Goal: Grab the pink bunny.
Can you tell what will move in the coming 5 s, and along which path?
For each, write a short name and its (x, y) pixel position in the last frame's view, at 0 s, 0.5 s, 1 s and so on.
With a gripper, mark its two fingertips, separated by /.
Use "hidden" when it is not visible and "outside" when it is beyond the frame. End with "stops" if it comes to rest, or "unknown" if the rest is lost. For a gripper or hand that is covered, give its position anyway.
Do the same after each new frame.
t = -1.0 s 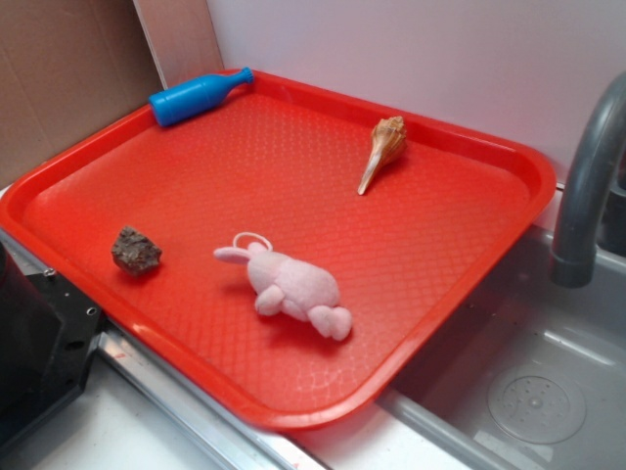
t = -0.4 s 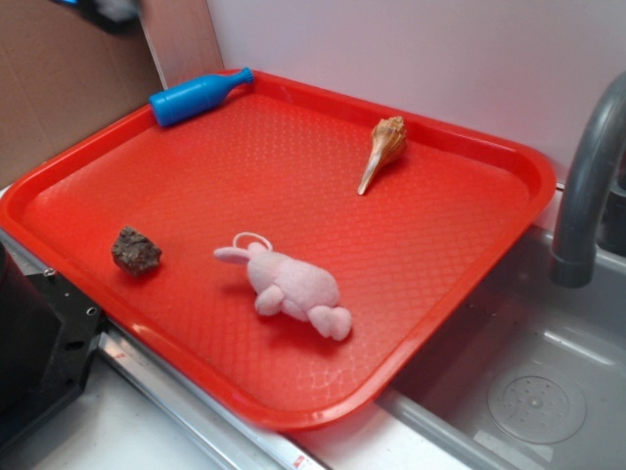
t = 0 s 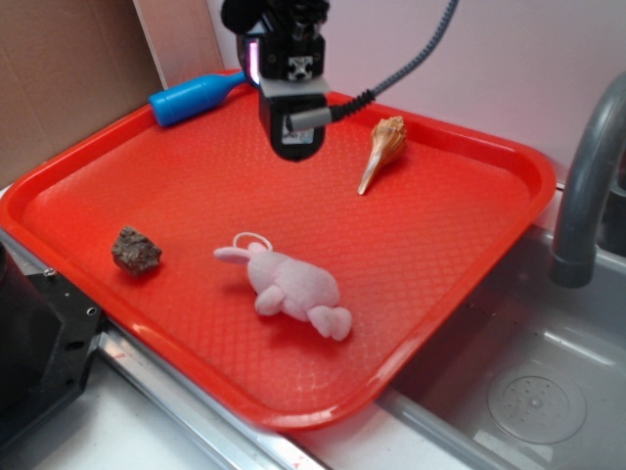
pink plush bunny: (291, 285) (291, 285) (291, 285) (291, 285) (279, 275) (270, 267) (280, 280) (284, 279) (305, 273) (233, 133) (144, 52)
robot's right gripper: (268, 87)/(295, 137) (269, 90)/(294, 140) (281, 145)/(271, 219) (329, 224)/(277, 295) (372, 289)/(326, 341) (313, 245)/(293, 274) (295, 174)/(251, 237) (296, 243)/(240, 305) (327, 284)/(289, 325) (268, 164)/(253, 206) (140, 73)/(157, 96)

